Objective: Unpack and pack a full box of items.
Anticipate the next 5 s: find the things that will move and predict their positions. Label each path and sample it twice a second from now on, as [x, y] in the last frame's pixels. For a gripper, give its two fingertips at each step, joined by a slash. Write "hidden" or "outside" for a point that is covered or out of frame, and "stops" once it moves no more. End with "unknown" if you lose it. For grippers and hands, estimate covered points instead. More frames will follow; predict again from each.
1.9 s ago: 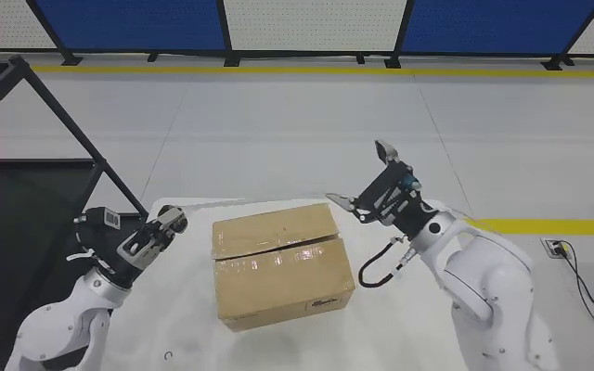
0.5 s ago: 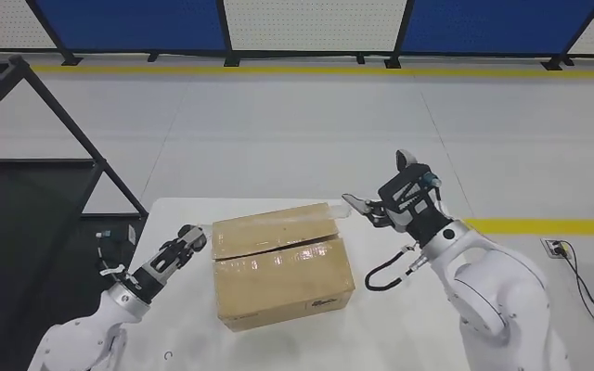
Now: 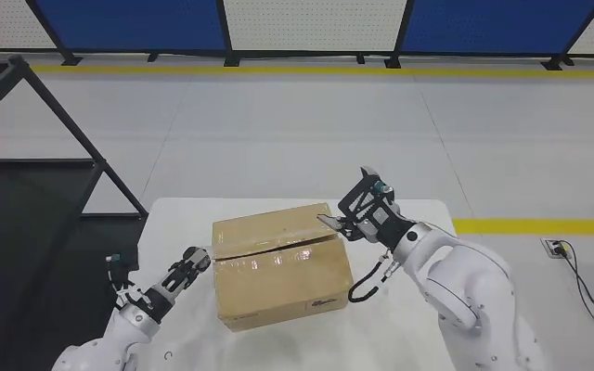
clear tape strip: [276, 238] [278, 246] [278, 245] [278, 245] [277, 243] [277, 242] [278, 247] [279, 250] [279, 249] [280, 246] [286, 237]
robot's left gripper: [205, 249]/[205, 249] [211, 257]/[212, 257] [214, 258]/[214, 258] [214, 256]/[214, 255] [211, 253]/[211, 252] [215, 257]/[215, 257] [218, 260]/[218, 260] [220, 260]/[220, 260] [220, 257]/[220, 257] [219, 254]/[219, 254] [223, 239]/[223, 239]
robot's right gripper: [317, 219]/[366, 169] [303, 239]/[347, 187] [303, 244]/[344, 198] [293, 267]/[316, 220] [301, 226]/[301, 225] [303, 228]/[303, 227] [303, 228]/[304, 228] [306, 238]/[306, 238] [305, 232]/[305, 232] stops

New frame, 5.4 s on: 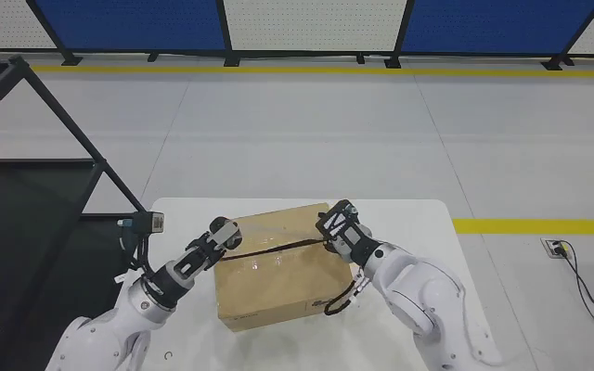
clear tape strip: [291, 229] [278, 205] [281, 224] [276, 244] [273, 249] [275, 247] [276, 245] [278, 246] stops
robot's left gripper: [236, 222]/[236, 222] [211, 211]/[211, 211] [221, 238]/[221, 238] [214, 254]/[213, 254] [207, 259]/[207, 259] [210, 258]/[210, 258] [210, 254]/[210, 254] [214, 256]/[214, 255] stops
robot's right gripper: [318, 216]/[318, 216] [333, 199]/[334, 199] [341, 191]/[341, 191] [327, 200]/[327, 199] [315, 211]/[316, 210] [308, 233]/[309, 232] [308, 236]/[309, 236] [303, 237]/[303, 237] [303, 236]/[304, 236] [298, 239]/[298, 239] [296, 238]/[296, 238]

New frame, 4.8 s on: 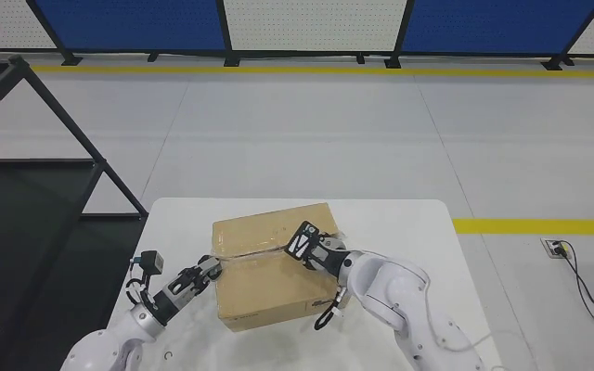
robot's left gripper: [218, 258]/[218, 258] [218, 260]/[216, 254] [207, 267]/[195, 246] [183, 251]/[159, 235] [217, 263]/[198, 248] [219, 258]/[199, 237] [221, 259]/[202, 236] [223, 260]/[204, 237] [216, 255]/[196, 231] stops
robot's right gripper: [296, 239]/[297, 239] [296, 239]/[296, 239] [297, 241]/[297, 241] [299, 239]/[299, 239] [297, 231]/[298, 231] [298, 234]/[298, 234] [290, 232]/[291, 232] [251, 257]/[251, 256] [239, 252]/[239, 251] [246, 249]/[246, 248] [248, 248]/[248, 247]

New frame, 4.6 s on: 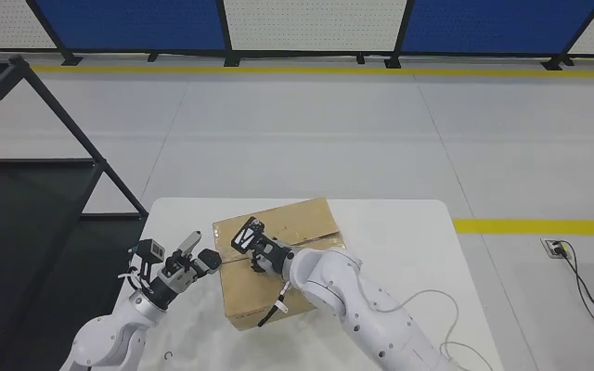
robot's left gripper: [216, 255]/[196, 232] [217, 253]/[195, 230] [223, 253]/[204, 229] [228, 259]/[209, 235] [223, 254]/[200, 232] [220, 256]/[193, 235] [219, 257]/[191, 236] [220, 257]/[191, 236] [222, 257]/[192, 236] [223, 257]/[192, 237] [214, 255]/[179, 235]
robot's right gripper: [247, 246]/[247, 246] [247, 247]/[248, 247] [246, 252]/[247, 252] [258, 233]/[258, 233] [272, 220]/[272, 219] [282, 226]/[283, 226] [281, 256]/[293, 230] [284, 271]/[306, 212] [278, 261]/[285, 230] [281, 244]/[281, 243] [282, 242]/[282, 242]

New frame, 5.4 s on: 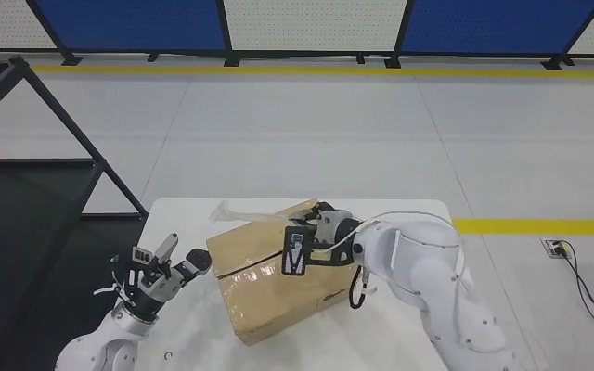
clear tape strip: [272, 216] [275, 259] [275, 257] [275, 256] [276, 255] [276, 256] stops
robot's left gripper: [207, 254]/[171, 235] [197, 249]/[156, 232] [214, 256]/[174, 238] [224, 263]/[192, 241] [228, 265]/[202, 240] [230, 267]/[207, 240] [232, 267]/[209, 241] [232, 268]/[210, 241] [232, 268]/[209, 242] [225, 262]/[197, 239] [232, 265]/[208, 240]
robot's right gripper: [293, 216]/[293, 216] [288, 250]/[288, 249] [284, 261]/[284, 260] [277, 259]/[277, 258] [275, 258]/[275, 258] [281, 272]/[273, 242] [291, 289]/[276, 230] [296, 294]/[281, 234] [302, 298]/[288, 236] [307, 311]/[289, 248] [303, 315]/[283, 253]

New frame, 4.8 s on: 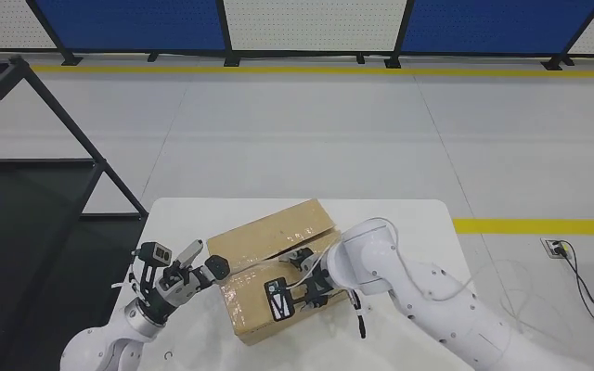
robot's left gripper: [226, 263]/[197, 241] [237, 270]/[218, 243] [238, 272]/[219, 245] [236, 270]/[215, 244] [237, 269]/[215, 243] [237, 269]/[215, 243] [236, 269]/[213, 243] [236, 269]/[212, 243] [236, 269]/[213, 242] stops
robot's right gripper: [305, 314]/[285, 251] [302, 315]/[281, 253] [299, 300]/[286, 238] [304, 317]/[290, 252] [284, 298]/[282, 272] [284, 258]/[285, 258] [286, 260]/[286, 260] [271, 255]/[271, 255] [264, 264]/[265, 263] [269, 252]/[269, 252] [269, 251]/[269, 251]

